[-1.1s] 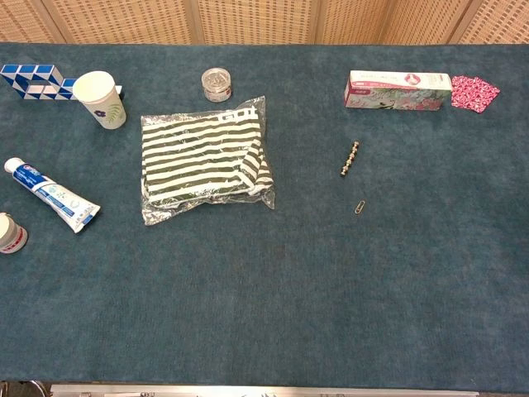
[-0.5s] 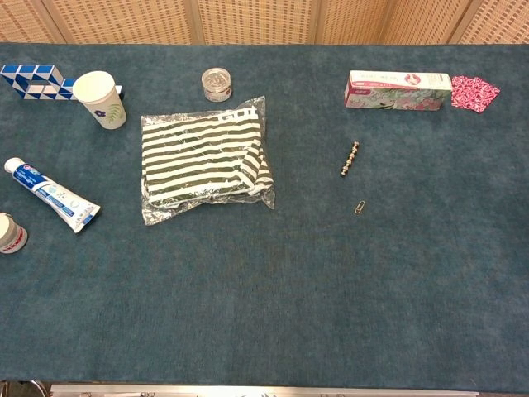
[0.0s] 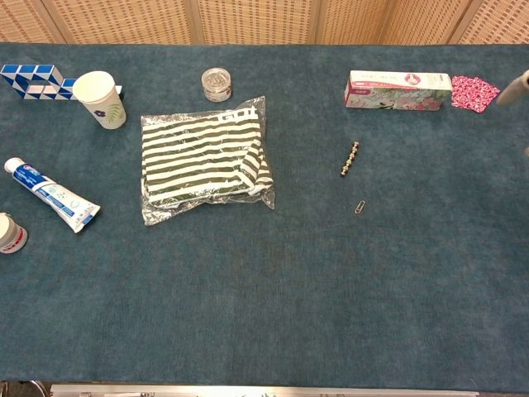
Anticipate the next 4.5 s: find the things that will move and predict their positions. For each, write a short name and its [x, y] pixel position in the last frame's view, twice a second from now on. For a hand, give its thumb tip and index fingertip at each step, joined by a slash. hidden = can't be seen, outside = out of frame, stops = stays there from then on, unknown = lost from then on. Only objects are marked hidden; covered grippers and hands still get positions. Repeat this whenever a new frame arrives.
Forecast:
metallic beaded rod: [350, 159] [350, 159] [350, 159] [350, 159] [350, 159] [350, 159] [351, 158] [357, 152] [368, 155] [378, 171]
five-fingered robot hand: [527, 151]/[500, 102] [403, 161]/[382, 133] [359, 166]/[344, 149] [351, 171]/[339, 158] [351, 175]/[339, 162] [350, 175]/[340, 164] [348, 175]/[341, 166] [349, 170]/[345, 160] [358, 174]/[354, 164] [365, 190]/[363, 180]

